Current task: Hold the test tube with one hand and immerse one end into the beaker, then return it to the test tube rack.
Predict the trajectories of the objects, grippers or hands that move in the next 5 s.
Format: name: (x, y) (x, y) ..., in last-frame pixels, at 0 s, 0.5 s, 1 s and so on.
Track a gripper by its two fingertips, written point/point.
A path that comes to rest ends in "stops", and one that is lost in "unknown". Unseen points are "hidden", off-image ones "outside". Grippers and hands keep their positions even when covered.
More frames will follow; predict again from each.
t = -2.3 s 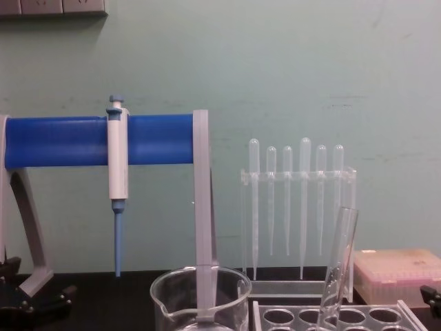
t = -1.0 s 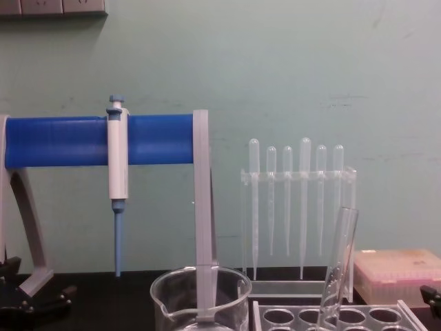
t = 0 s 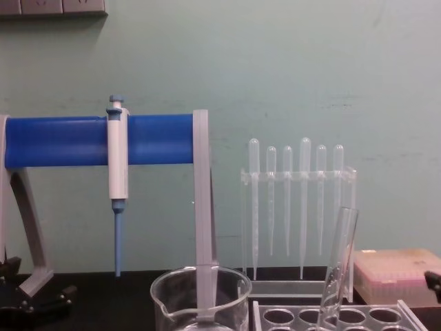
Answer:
glass test tube: (332, 301) (332, 301) (332, 301) (332, 301) (332, 301) (332, 301) (332, 301) (331, 293) (335, 255) (339, 217) (341, 198)
right gripper: (427, 279)/(440, 259) (430, 278)/(440, 263) (386, 272)/(424, 261) (333, 254)/(381, 246) (309, 251)/(358, 247) (316, 250)/(352, 246) (323, 250)/(347, 246) (329, 241)/(345, 239) (331, 201)/(346, 198) (333, 161)/(346, 158) (335, 139)/(347, 137)

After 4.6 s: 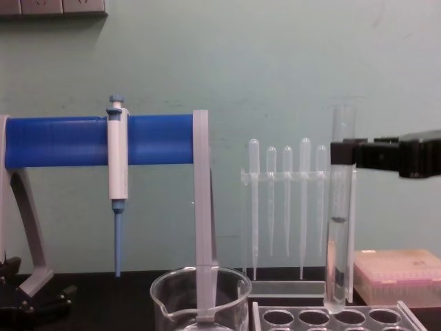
glass test tube: (340, 210) (342, 195) stops
right gripper: (333, 153)/(347, 150) (335, 135)/(347, 134) stops

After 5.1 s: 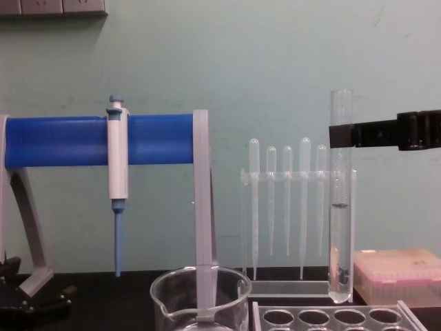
glass test tube: (340, 197) (340, 197) (340, 197) (340, 197) (316, 145) (239, 136) (215, 192) (205, 243) (206, 276) (207, 296) (207, 300)
right gripper: (332, 137)/(345, 135) (332, 137)/(345, 135) (332, 137)/(345, 135) (332, 137)/(345, 135) (311, 85)/(325, 84) (230, 76)/(246, 74) (205, 135)/(219, 131) (192, 189)/(206, 182) (192, 225)/(207, 216) (194, 248)/(210, 238) (195, 253)/(210, 243)

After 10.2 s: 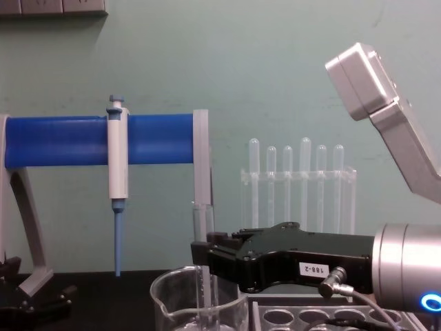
glass test tube: (207, 300) (207, 300) (207, 300) (207, 300) (207, 300) (207, 300) (206, 288) (221, 244) (261, 165) (297, 165) (331, 217)
right gripper: (194, 253)/(209, 243) (194, 253)/(209, 243) (194, 253)/(209, 243) (194, 253)/(209, 243) (194, 253)/(209, 243) (194, 253)/(209, 243) (193, 239)/(208, 230) (208, 191)/(223, 184) (251, 109)/(267, 105) (290, 109)/(305, 104) (326, 162)/(340, 156)

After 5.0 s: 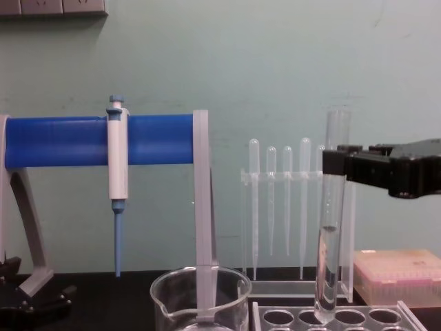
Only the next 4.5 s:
glass test tube: (331, 217) (328, 236) (324, 259) (320, 281) (322, 290) (325, 295) (321, 297) (318, 299) stops
right gripper: (326, 162)/(340, 156) (322, 183)/(336, 176) (317, 206)/(332, 200) (313, 231)/(327, 224) (313, 242)/(328, 234) (316, 248)/(331, 240) (324, 204)/(359, 195) (331, 160)/(387, 150) outside (440, 240)/(440, 228)

